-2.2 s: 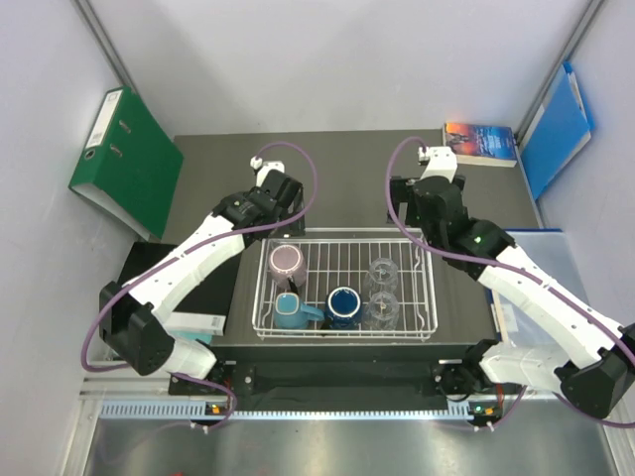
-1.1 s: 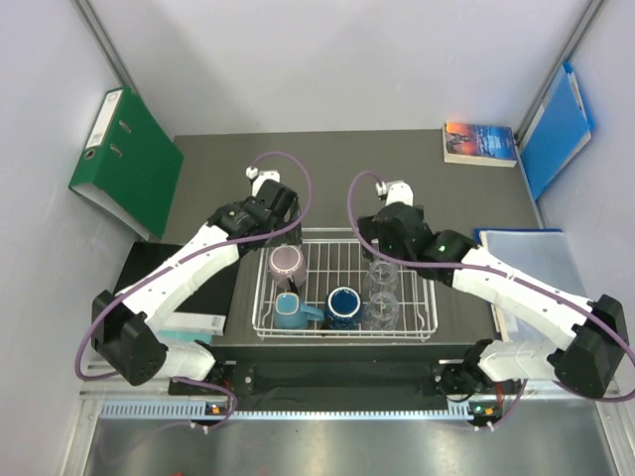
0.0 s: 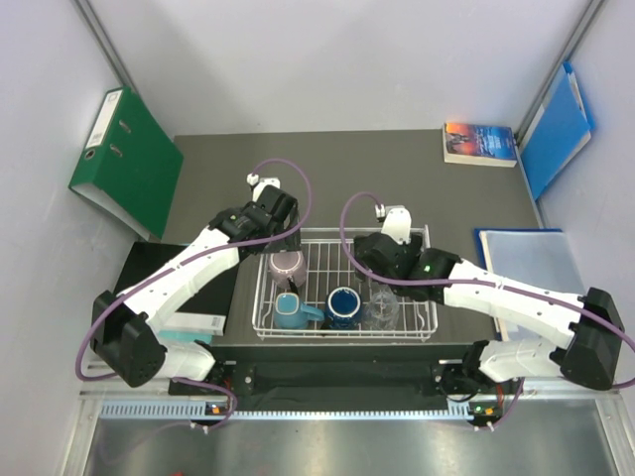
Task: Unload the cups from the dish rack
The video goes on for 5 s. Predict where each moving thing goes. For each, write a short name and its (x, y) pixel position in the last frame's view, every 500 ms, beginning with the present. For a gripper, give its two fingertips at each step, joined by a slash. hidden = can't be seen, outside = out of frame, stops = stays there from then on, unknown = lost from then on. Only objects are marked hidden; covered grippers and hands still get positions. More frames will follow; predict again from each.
clear glass tumbler: (381, 278) (381, 278) (381, 278) (380, 275) (385, 218) (365, 195) (347, 192) (336, 187) (328, 191) (305, 191) (265, 184)
robot's left gripper: (256, 245)/(291, 243) (257, 244)/(293, 242) (259, 245)/(295, 243) (259, 246)/(294, 244) (264, 223)/(300, 218) (311, 190)/(325, 172) (333, 185)/(337, 171) (340, 192)/(341, 188) (338, 196)/(340, 194) (314, 169)/(318, 166) (272, 167)/(275, 164)
robot's right gripper: (362, 266)/(399, 262) (367, 263)/(406, 260) (364, 271)/(400, 267) (370, 269)/(394, 267) (371, 189)/(397, 191) (361, 187)/(377, 193) (350, 181)/(364, 187) (338, 175)/(348, 182) (336, 178)/(351, 190) (387, 158)/(417, 171) (422, 196)/(462, 206)

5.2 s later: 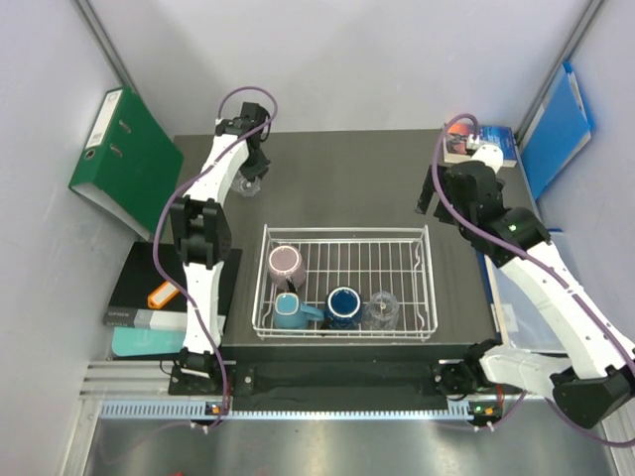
clear glass tumbler: (246, 181) (247, 194) (248, 209) (248, 215) (249, 214) (249, 213) hidden hidden hidden hidden hidden
robot's left gripper: (255, 181)/(259, 179) (255, 199)/(258, 197) (258, 214)/(262, 212) (258, 217)/(264, 214) (237, 194)/(267, 180) (242, 207)/(278, 193) (222, 231)/(259, 218) (222, 236)/(259, 223) (230, 241)/(267, 229) stops
robot's right gripper: (422, 198)/(462, 206) (418, 207)/(458, 214) (415, 210)/(454, 216) (413, 214)/(452, 219) (409, 215)/(448, 219) (380, 265)/(417, 259) (351, 292)/(388, 284) (364, 291)/(403, 290) (369, 304)/(407, 303) (371, 311)/(398, 309) (357, 268)/(387, 268)

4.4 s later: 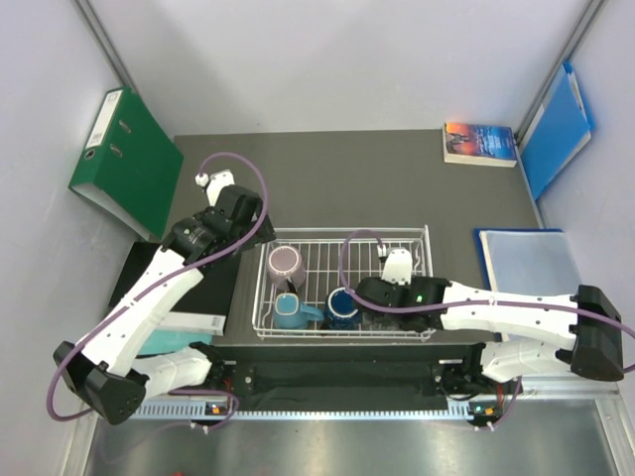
clear glass tumbler: (381, 311) hidden hidden (345, 208) (336, 197) (334, 200) (331, 201) (289, 182) (226, 183) (211, 195) (218, 210)
robot's left gripper: (230, 242)/(266, 230) (231, 242)/(267, 230) (279, 216)/(308, 205) (328, 205)/(340, 197) (328, 207)/(335, 202) (337, 205)/(340, 201) (338, 202)/(339, 202) (307, 183)/(310, 182) (224, 174)/(227, 173) (220, 190)/(223, 188) (229, 212)/(231, 211)
robot's right gripper: (371, 311)/(397, 309) (358, 276)/(388, 275) (377, 222)/(398, 231) (337, 195)/(345, 202) (337, 188)/(338, 197) (335, 191)/(333, 200) (330, 190)/(336, 203) (365, 154)/(389, 168) (392, 191)/(429, 202) (392, 197)/(430, 205) (388, 202)/(425, 208)

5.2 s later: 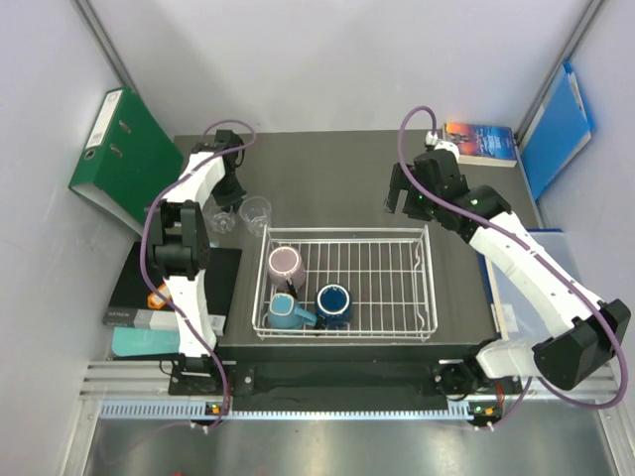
pink mug with black handle: (287, 268) (287, 268) (287, 268) (287, 268) (287, 268) (287, 268) (287, 268) hidden hidden hidden (301, 250)
robot's left gripper: (231, 214)/(233, 213) (227, 217)/(237, 213) (208, 204)/(230, 193) (238, 192)/(270, 179) (257, 235)/(293, 223) (283, 262)/(319, 248) (283, 279)/(316, 264) (283, 288)/(306, 280) (282, 286)/(301, 281) (288, 286)/(292, 285) (295, 262)/(299, 261)
robot's right gripper: (388, 203)/(425, 209) (387, 203)/(424, 209) (386, 206)/(422, 211) (396, 208)/(433, 212) (397, 221)/(433, 226) (401, 233)/(437, 238) (403, 247)/(438, 251) (404, 253)/(439, 256) stops

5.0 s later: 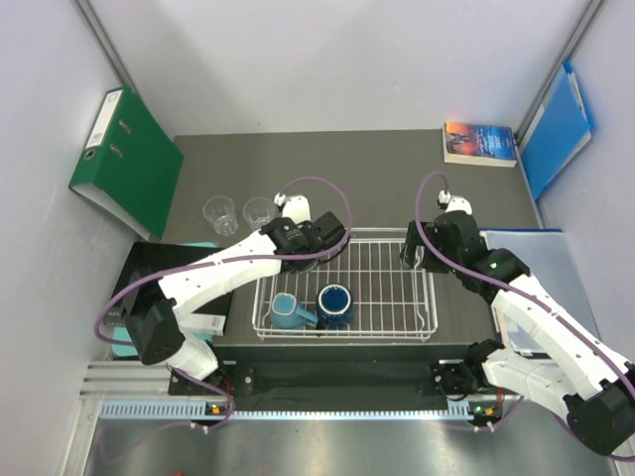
pink mug with black handle: (301, 250) (308, 243) (323, 220) (324, 218) (347, 212) (353, 216) (362, 216) (422, 164) (458, 198) (460, 201) (454, 202)
robot's left gripper: (295, 261)/(299, 261) (302, 251)/(306, 251) (316, 244)/(321, 243) (328, 242)/(330, 240) (348, 239)/(349, 237) (352, 246)/(354, 245) (355, 244)/(360, 237) (306, 226)/(322, 207) (279, 243)/(302, 223) (269, 248)/(296, 231) (271, 247)/(299, 230)
robot's right gripper: (403, 254)/(438, 257) (403, 254)/(439, 257) (400, 239)/(434, 243) (374, 222)/(391, 225) (363, 217)/(371, 220) (349, 213)/(355, 216) (352, 213)/(352, 213) (414, 154)/(416, 155) (451, 207)/(452, 208) (443, 201)/(444, 202) (436, 194)/(441, 197)

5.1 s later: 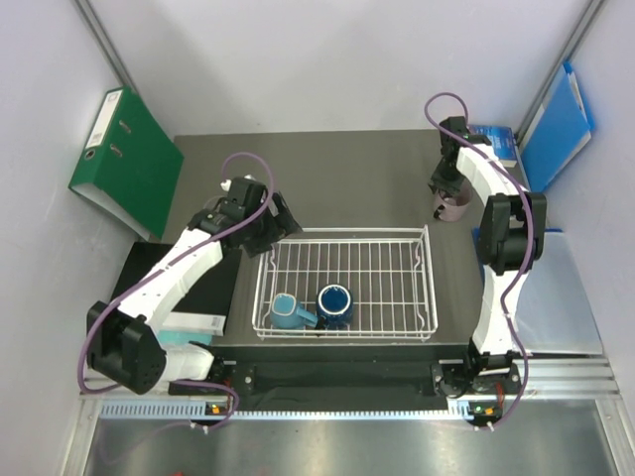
dark blue mug: (333, 305) (333, 305) (333, 305) (333, 305) (333, 305) (333, 305) (337, 299) (339, 293) (341, 287) (355, 262) (353, 239)
robot's left gripper: (271, 246)/(299, 230) (272, 245)/(300, 230) (286, 247)/(322, 247) (305, 280)/(340, 294) (304, 301)/(335, 316) (314, 315)/(334, 325) (324, 319)/(328, 321) (327, 314)/(331, 315) (325, 311)/(329, 312) (346, 291)/(349, 293) (351, 267)/(352, 267)
robot's right gripper: (435, 194)/(442, 198) (426, 181)/(442, 190) (381, 186)/(416, 192) (377, 217)/(412, 221) (384, 233)/(418, 239) (388, 240)/(422, 248) (389, 240)/(423, 248) (390, 243)/(423, 250) (391, 244)/(424, 251) (390, 241)/(422, 248) (369, 244)/(391, 249)

